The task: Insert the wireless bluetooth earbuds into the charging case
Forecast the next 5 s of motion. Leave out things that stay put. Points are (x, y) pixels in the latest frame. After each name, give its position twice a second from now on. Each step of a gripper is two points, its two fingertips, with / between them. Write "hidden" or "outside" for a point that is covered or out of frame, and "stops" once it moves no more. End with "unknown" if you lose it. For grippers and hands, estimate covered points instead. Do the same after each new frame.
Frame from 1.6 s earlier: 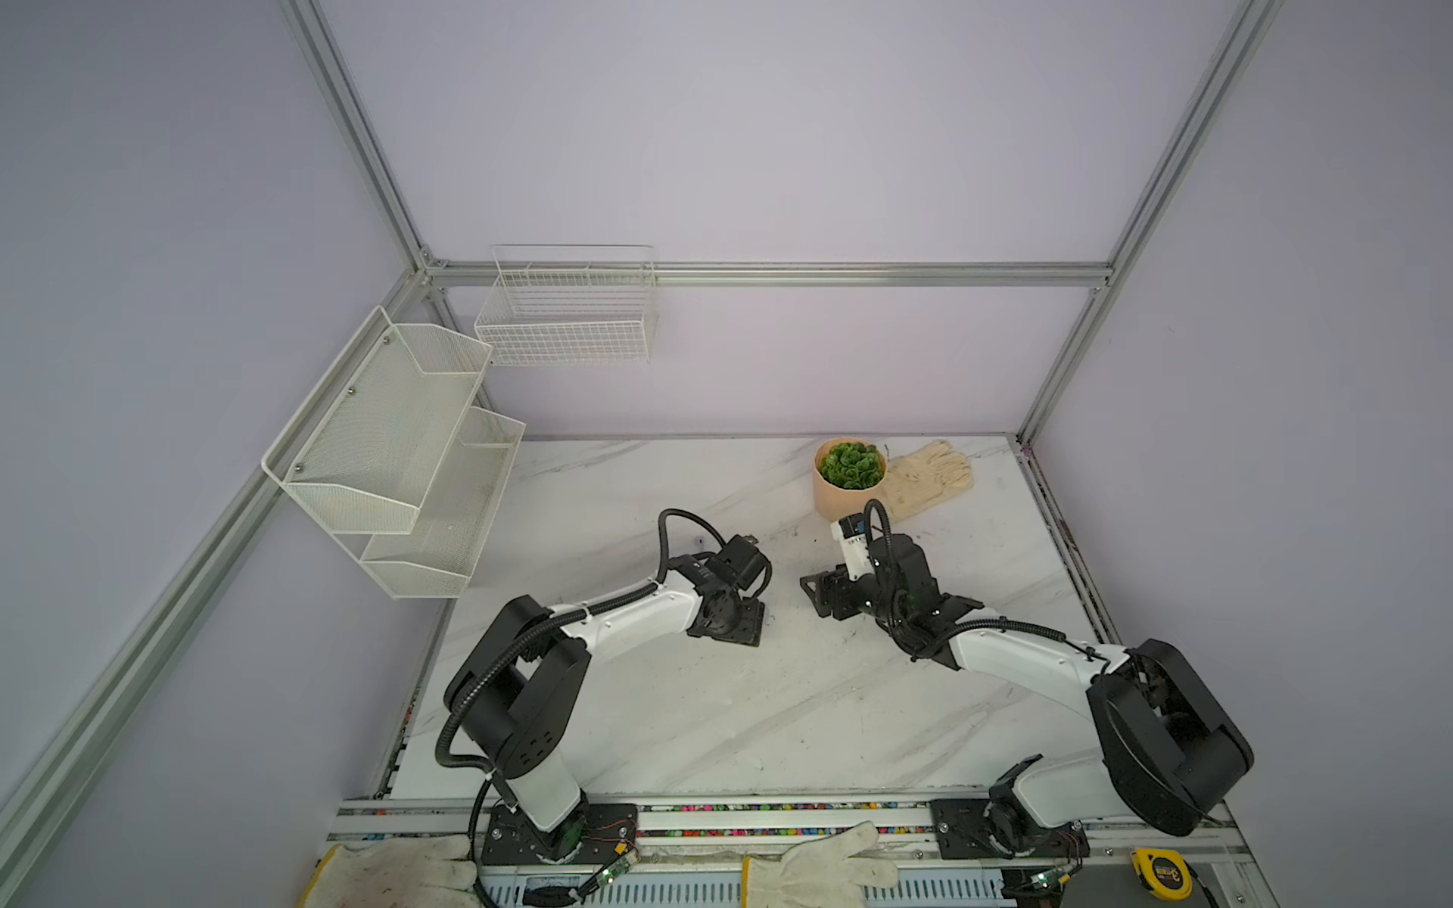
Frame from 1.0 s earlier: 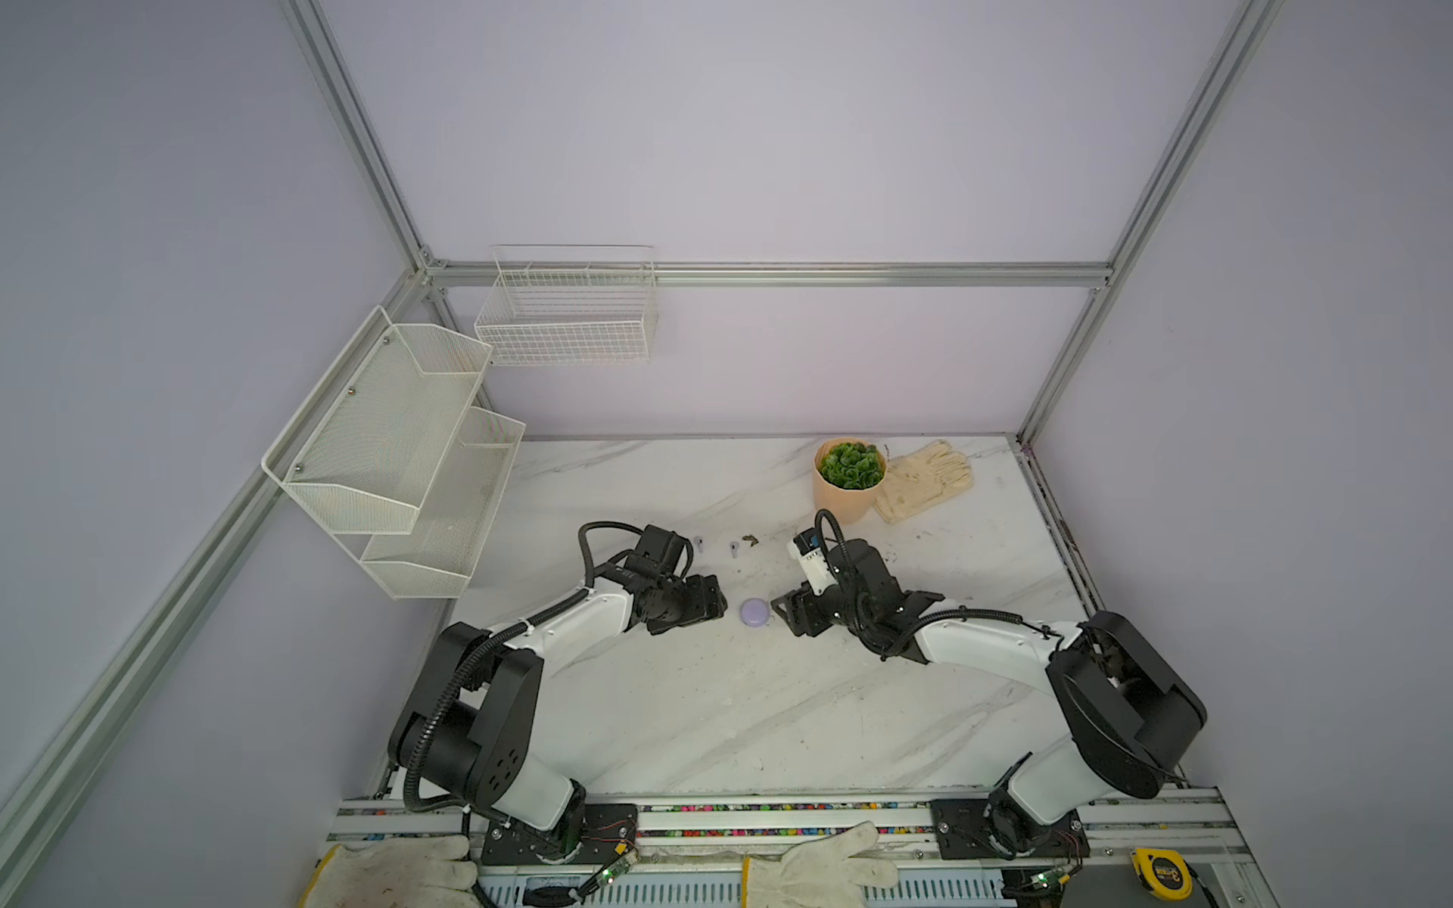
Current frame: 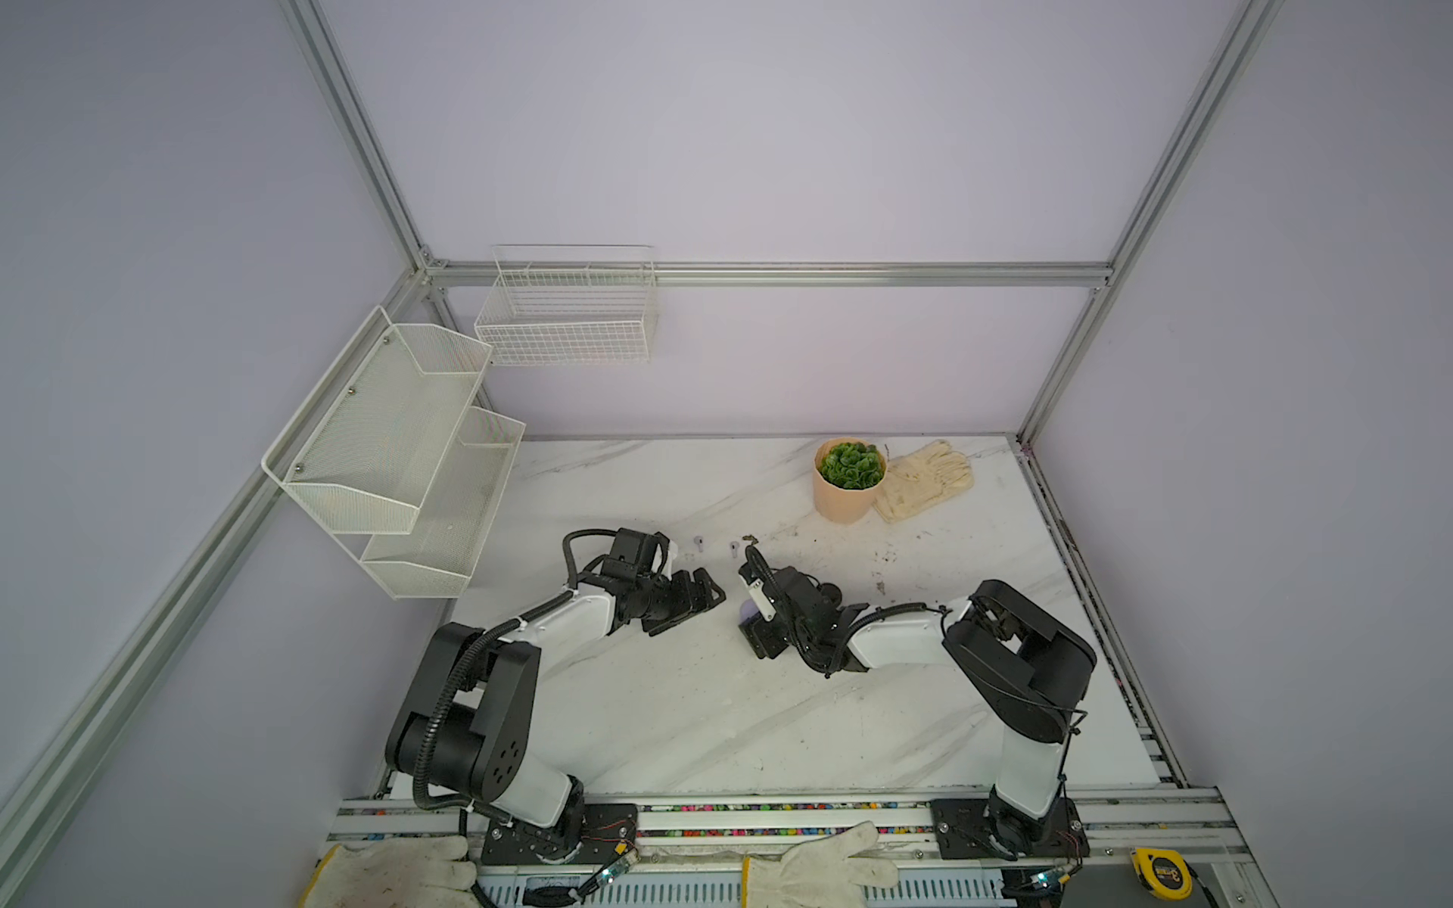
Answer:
purple charging case: (754, 613) (754, 613) (754, 613) (759, 605) (761, 601) (763, 599) (765, 597) (767, 595) (772, 592) (778, 587) (774, 579)
robot's left gripper: (685, 616)/(723, 597) (687, 617)/(724, 598) (689, 615)/(726, 596) (697, 618)/(727, 600) (732, 605)/(750, 593) (749, 602)/(759, 596) (755, 598)/(760, 595) (756, 594)/(760, 592) (758, 588)/(762, 586) (771, 588)/(776, 588) (769, 577)/(773, 578)
robot's right gripper: (742, 627)/(771, 603) (743, 624)/(767, 604) (745, 623)/(766, 606) (753, 623)/(772, 605) (753, 616)/(772, 596) (752, 615)/(771, 595) (752, 612)/(770, 592) (750, 610)/(773, 587) (772, 598)/(805, 568) (798, 574)/(829, 551) (800, 576)/(829, 553)

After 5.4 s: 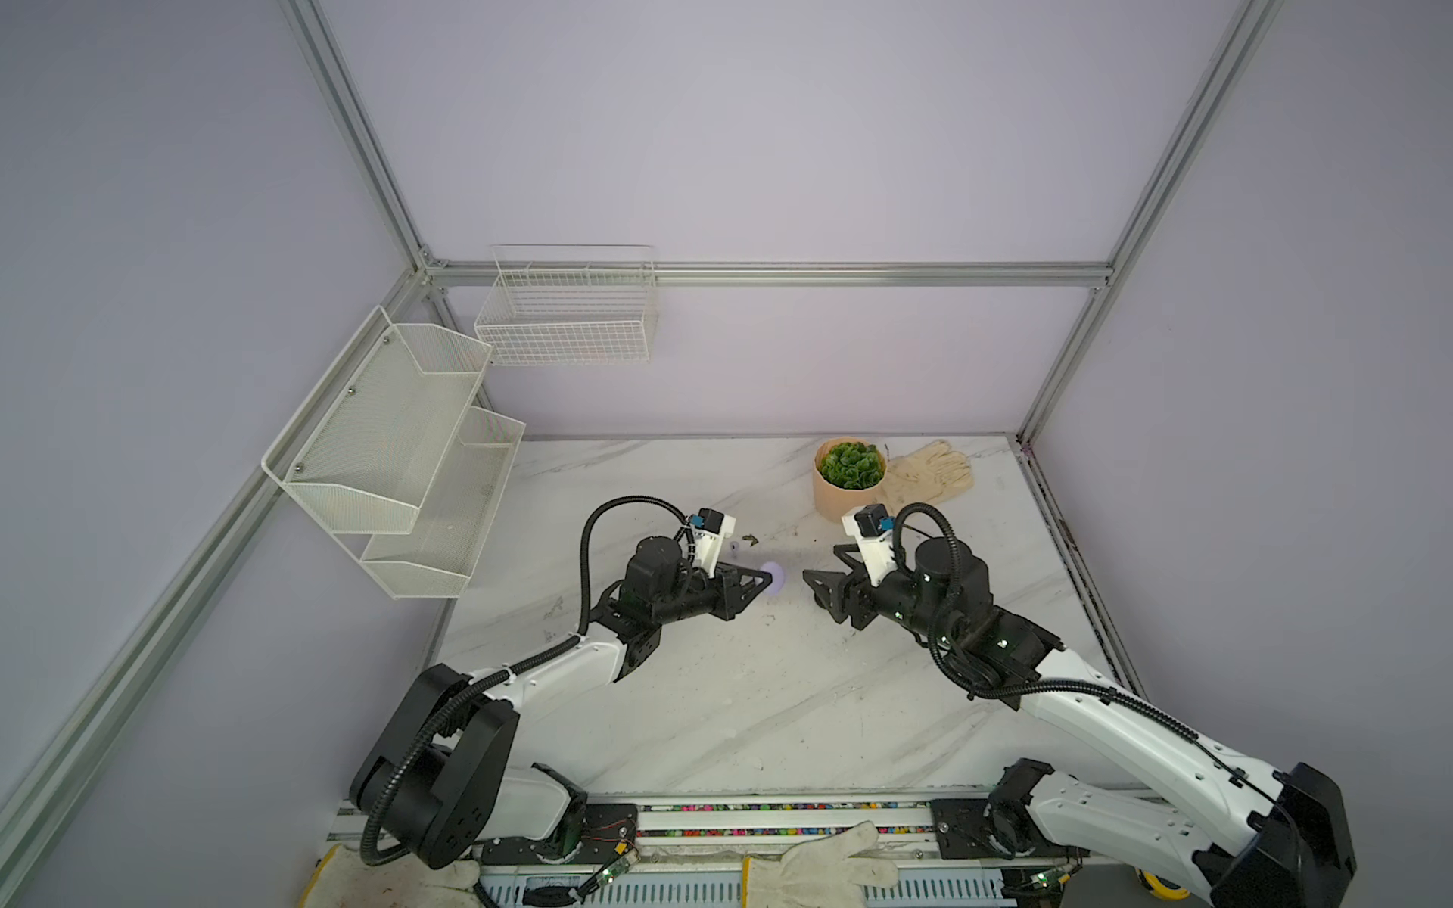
purple charging case: (772, 574) (782, 562) (794, 575) stops
robot's left gripper: (763, 576)/(769, 578) (772, 561)/(778, 567) (788, 573)/(792, 582) stops

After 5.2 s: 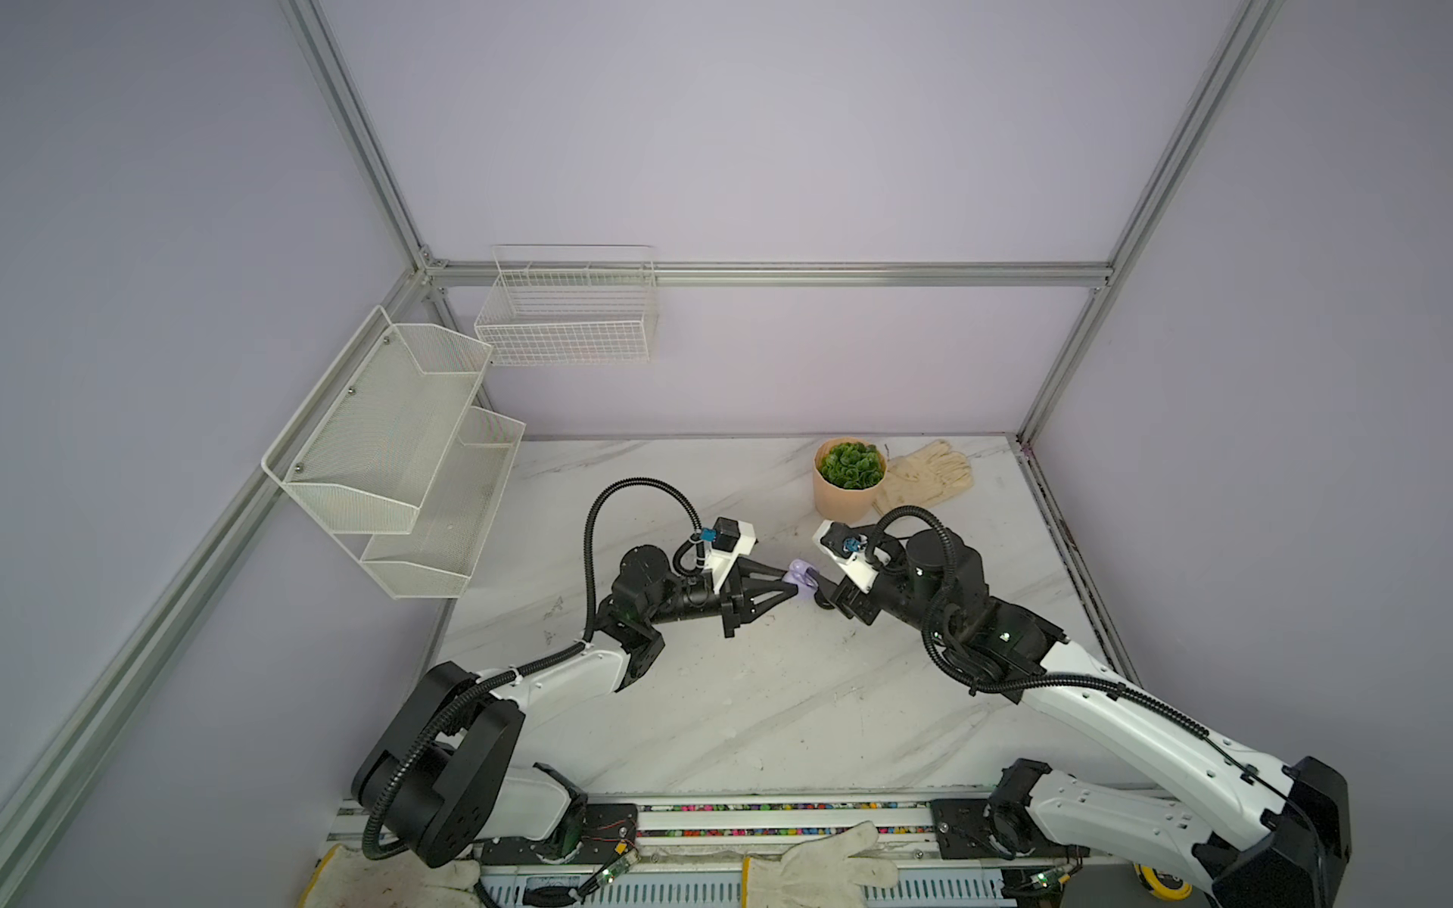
purple charging case: (801, 577) (797, 574) (765, 560) (733, 545) stops
robot's left gripper: (793, 578)/(795, 588) (790, 576)/(792, 585) (741, 555)/(746, 564) (725, 549)/(731, 556) stops
robot's right gripper: (810, 571)/(837, 532) (818, 530)/(854, 493) (797, 506)/(830, 498) (731, 540)/(757, 535) (720, 542)/(743, 537) (724, 549)/(741, 544) (726, 547)/(741, 543) (728, 546)/(739, 543) (728, 546)/(737, 544) (736, 553)/(744, 550) (760, 578)/(769, 576)

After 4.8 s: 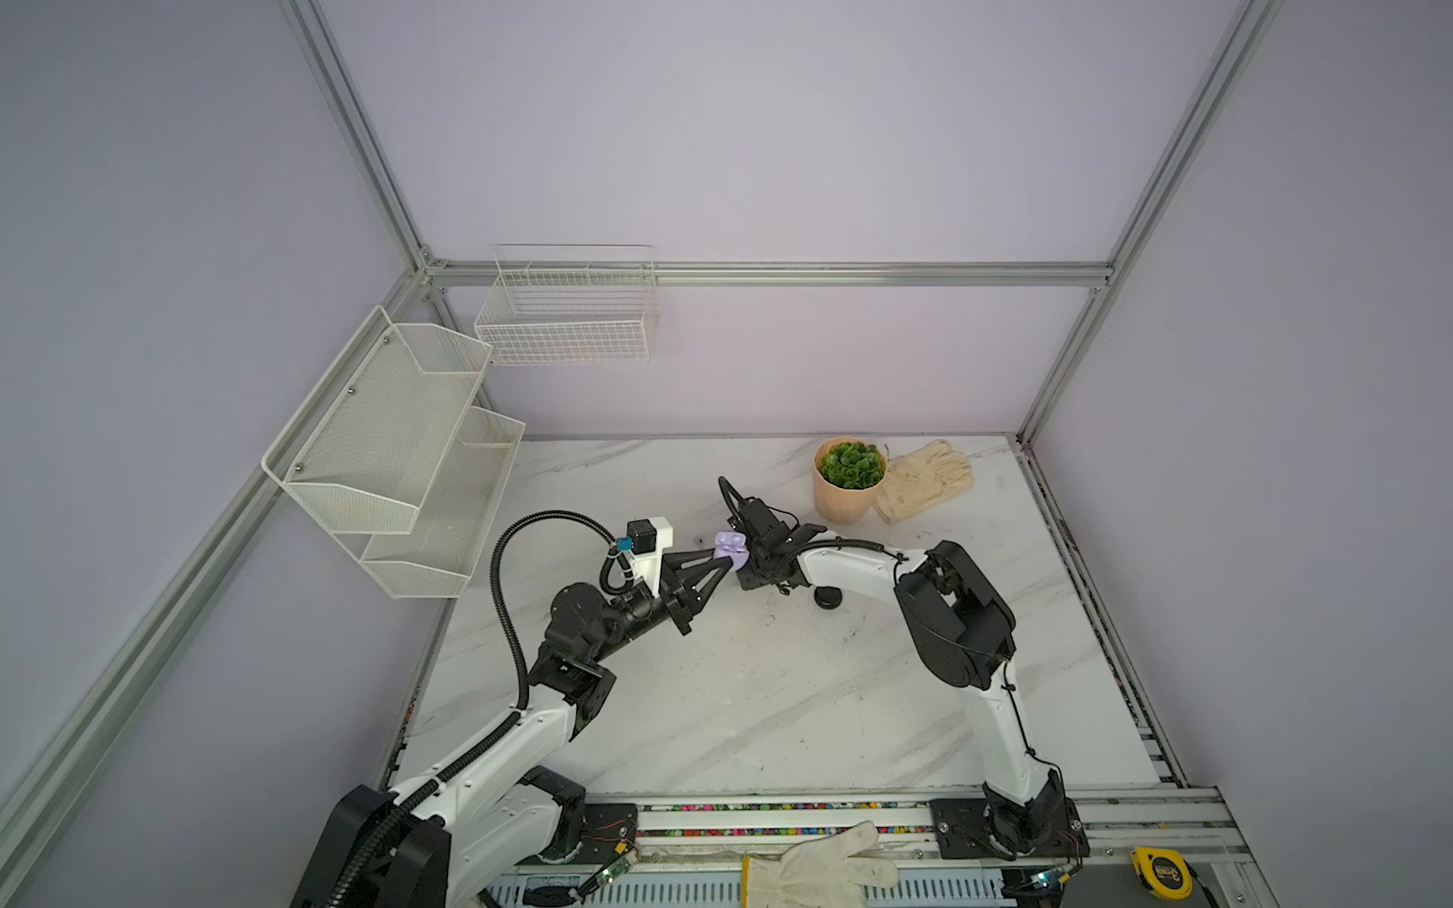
robot's right gripper: (750, 567)/(758, 564) (773, 590)/(782, 588) (785, 619)/(794, 617) (790, 628)/(800, 626) stops

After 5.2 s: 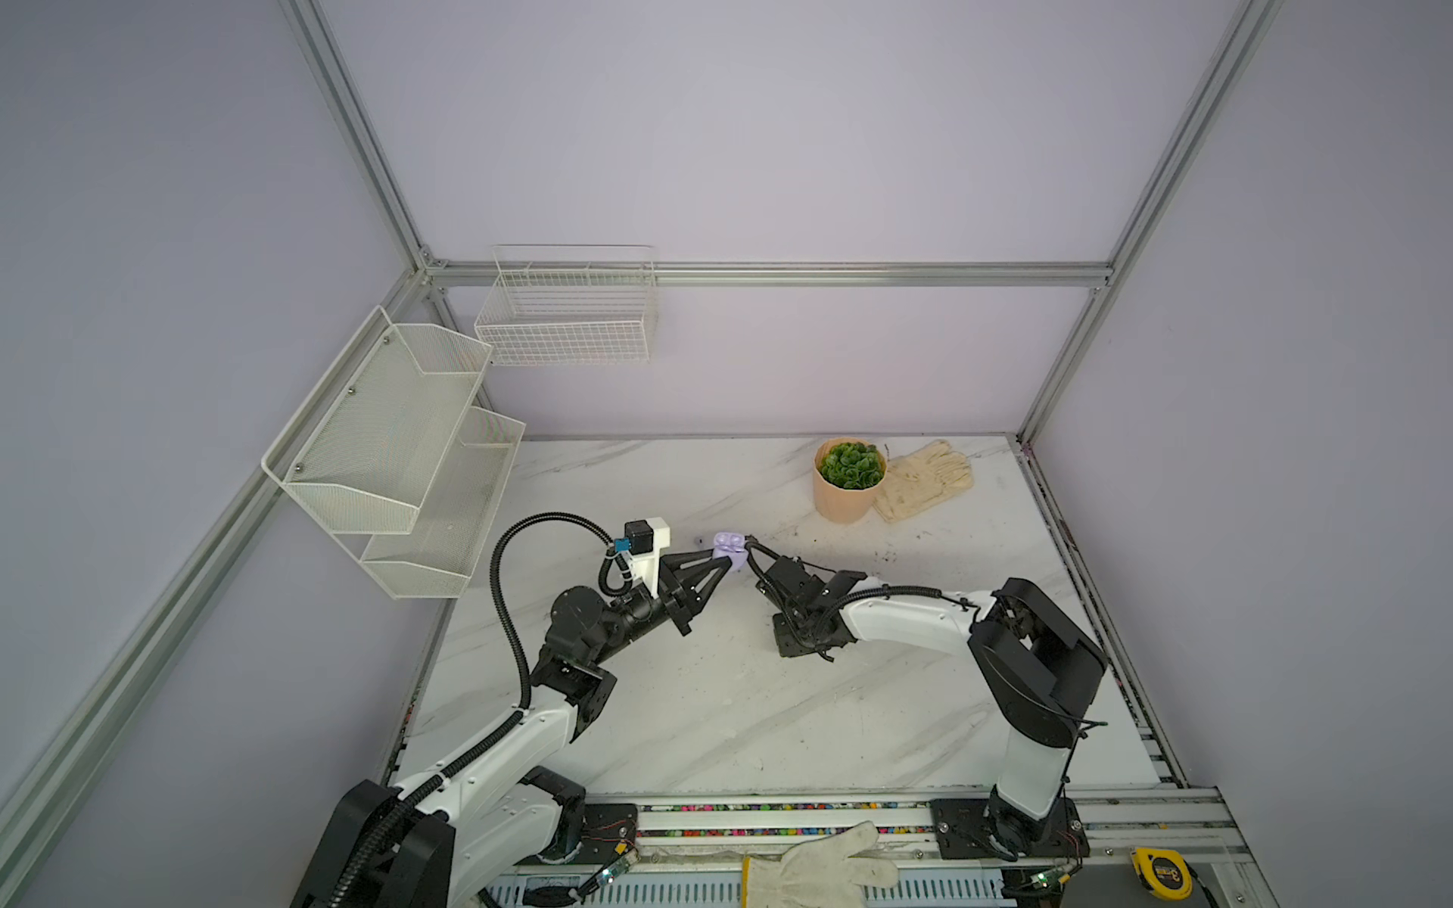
purple charging case: (729, 549) (730, 548) (732, 545) (733, 541) (746, 520) (768, 494) stops
robot's left gripper: (721, 553)/(727, 559) (723, 554)/(729, 560) (723, 554)/(729, 560) (726, 548)/(732, 554) (738, 522)/(743, 529) (761, 498)/(765, 506) stops
robot's right gripper: (793, 639)/(804, 636) (794, 638)/(806, 636) (798, 623)/(808, 622) (806, 583)/(816, 582) (812, 512)/(822, 511) (816, 455)/(826, 454) (785, 467)/(795, 467) (778, 473)/(788, 473) stops

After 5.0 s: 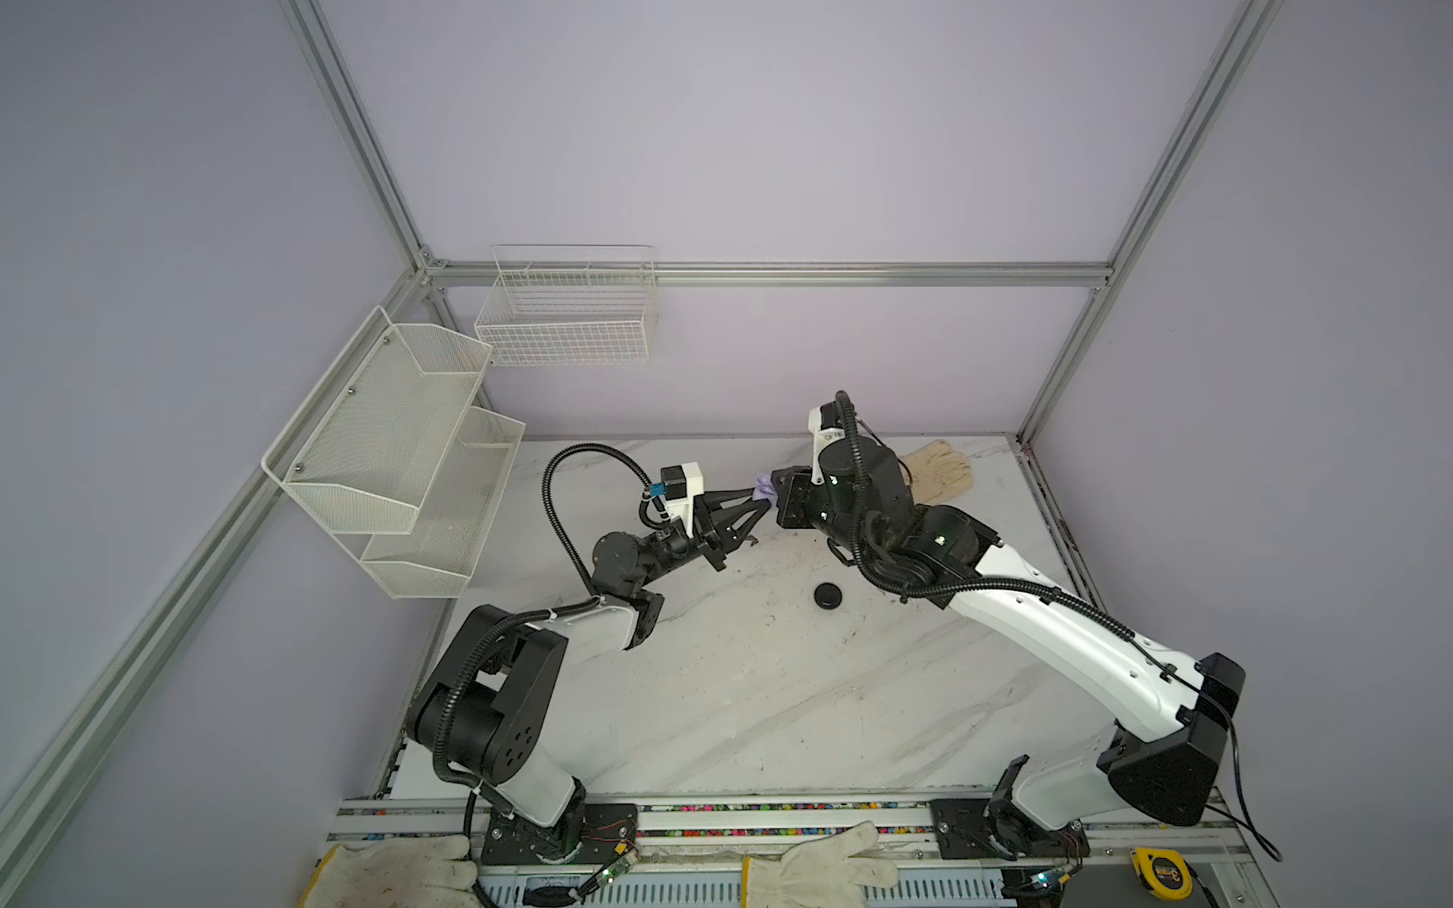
purple charging case: (770, 488) (767, 487) (765, 484) (767, 484) (770, 486) (770, 487) (770, 488) (729, 484) (700, 481) stops
purple earbud: hidden hidden hidden hidden (776, 491) (775, 492) (774, 493) (734, 487) (707, 484) stops
robot's left gripper: (764, 493)/(768, 502) (763, 492)/(767, 501) (761, 489)/(765, 497) (759, 487)/(764, 496) (762, 492)/(766, 502) (764, 495)/(768, 505) (764, 496)/(768, 505) (733, 495)/(738, 505) (689, 486)/(695, 494) stops
robot's right gripper: (774, 476)/(783, 476) (770, 476)/(780, 477) (760, 474)/(784, 475) (764, 462)/(798, 459) (792, 478)/(801, 472) (782, 481)/(788, 476) (778, 491)/(783, 487) (819, 451)/(831, 447) (750, 509)/(765, 507) (689, 528)/(709, 523) (682, 534)/(701, 528)

